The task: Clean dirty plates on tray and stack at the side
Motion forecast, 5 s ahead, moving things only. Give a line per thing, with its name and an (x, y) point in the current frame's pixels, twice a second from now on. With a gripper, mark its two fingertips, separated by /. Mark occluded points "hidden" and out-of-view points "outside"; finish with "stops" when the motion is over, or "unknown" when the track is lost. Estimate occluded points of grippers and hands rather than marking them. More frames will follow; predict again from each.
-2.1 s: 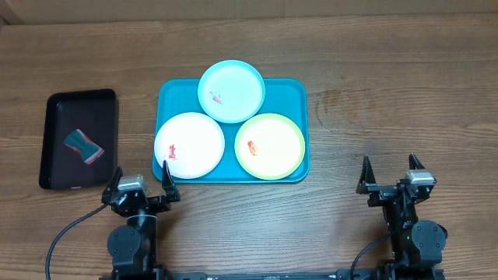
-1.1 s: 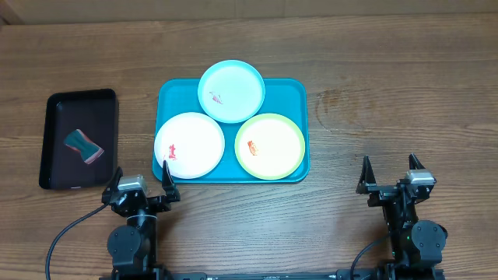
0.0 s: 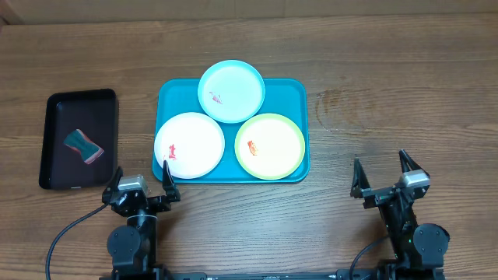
robot's left gripper: (123, 169)/(163, 162) (104, 157)/(155, 156) (102, 100)/(153, 101) (109, 97)/(150, 85) (81, 102)/(119, 81) (86, 110)/(123, 88) (84, 107)/(122, 86) (100, 126)/(133, 104) (83, 138)/(113, 113) (68, 148)/(90, 121) (76, 151)/(91, 132)
robot's right gripper: (357, 159)/(400, 151) (350, 173)/(399, 149) (352, 133)/(394, 116) (317, 109)/(334, 94) (298, 85)/(335, 86) (231, 87)/(264, 84) (228, 86)/(261, 92) stops

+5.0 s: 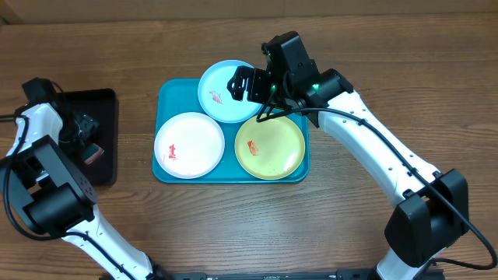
green and pink sponge: (83, 146) (85, 149) hidden hidden (85, 148) (86, 145) (85, 145) (83, 146) (83, 150) (84, 157) (87, 157)
robot's left gripper: (75, 152)/(92, 131) (76, 161)/(94, 140) (96, 153)/(97, 152) (72, 152)/(96, 127) (72, 157)/(94, 135) (89, 151)/(97, 142) (74, 143)/(83, 134) (67, 159)/(88, 139) (64, 153)/(88, 128) (72, 151)/(78, 146) (91, 156)/(94, 153)

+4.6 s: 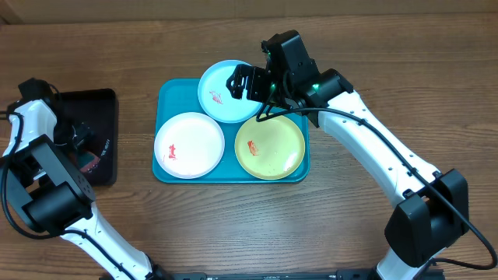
green and pink sponge: (85, 159) (88, 156) (89, 157) (65, 130) (80, 133) (100, 131) (119, 126) (145, 128) (190, 154) (185, 156) (183, 155)
robot's left gripper: (68, 160)/(90, 140) (91, 155)/(93, 154) (82, 155)/(91, 146) (63, 127)/(63, 127) (90, 125)/(90, 125) (34, 103)/(35, 103) (85, 124)/(86, 124) (164, 118)/(164, 118) (199, 149)/(199, 149) (182, 146)/(183, 146) (183, 145)/(183, 145)
robot's right gripper: (229, 85)/(263, 92) (229, 85)/(263, 92) (230, 86)/(264, 93) (230, 85)/(264, 93) (231, 83)/(265, 90) (234, 83)/(269, 90) (240, 84)/(275, 91) (273, 70)/(306, 83) (269, 76)/(301, 86) (249, 90)/(275, 89) (217, 117)/(234, 114)

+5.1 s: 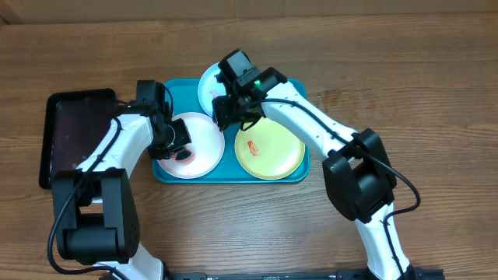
green and pink sponge: (183, 155) (183, 155) (192, 150) (201, 148) (195, 148) (194, 148) (188, 149) (170, 153) (175, 152) (202, 154) (194, 149)
robot's left gripper: (183, 145)/(183, 145) (183, 145)/(183, 145) (186, 140)/(186, 140) (204, 139)/(205, 139) (172, 143)/(172, 143) (200, 139)/(200, 139) (174, 142)/(189, 138) (167, 145)/(167, 145) (178, 142)/(178, 142) (200, 146)/(200, 146) (163, 144)/(163, 144)
robot's right gripper: (216, 121)/(233, 118) (221, 135)/(232, 132) (224, 134)/(227, 133) stops

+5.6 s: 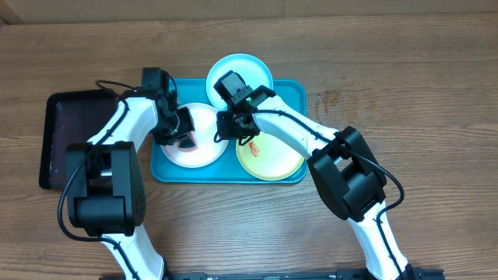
green and pink sponge: (186, 142) (145, 141) (103, 140) (62, 139) (64, 138) (65, 138) (68, 136) (68, 135) (75, 130) (82, 125) (85, 124)
white plate: (194, 135) (189, 119) (185, 103) (181, 87) (184, 84) (205, 86) (332, 72) (348, 86) stops
robot's left gripper: (192, 137)/(192, 136) (195, 142)/(195, 141) (95, 106)/(95, 106) (54, 130)/(54, 130) (55, 130)/(55, 130) (57, 129)/(57, 129) (59, 127)/(59, 127) (60, 126)/(60, 126) (67, 120)/(67, 120) (76, 116)/(76, 115) (77, 114)/(77, 114)
robot's right gripper: (229, 134)/(230, 134) (230, 134)/(230, 134) (223, 101)/(223, 101) (204, 77)/(204, 77) (198, 73)/(198, 73) (247, 69)/(247, 69) (365, 85)/(365, 85) (372, 95)/(383, 103) (331, 45)/(355, 53) (258, 72)/(282, 67) (269, 74)/(274, 73)

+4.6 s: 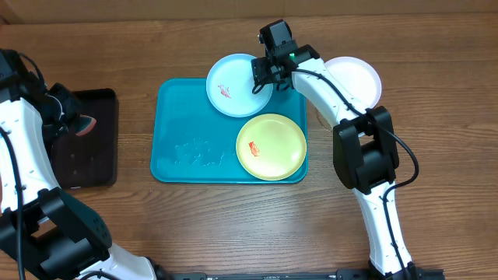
green and pink sponge: (84, 124) (86, 124) (86, 123) (110, 115) (123, 112) (146, 113) (173, 114) (199, 116) (198, 116) (190, 117) (181, 117)
light blue plate: (240, 86) (240, 86) (232, 88) (203, 121) (200, 134) (202, 131) (204, 124) (206, 118) stops
robot's left gripper: (77, 115)/(77, 115) (78, 114)/(78, 114) (79, 113)/(79, 113) (105, 104)/(105, 104) (119, 101)/(119, 101) (142, 99)/(142, 99) (164, 87)/(164, 87) (203, 98)/(203, 98) (204, 98)/(204, 98) (203, 113)/(203, 113) (181, 106)/(181, 106)
robot's right gripper: (260, 73)/(282, 69) (268, 75)/(274, 74) (265, 82)/(265, 82) (235, 107)/(235, 107) (235, 127)/(235, 127) (237, 108)/(237, 108) (241, 111)/(241, 111) (241, 111)/(241, 111) stops

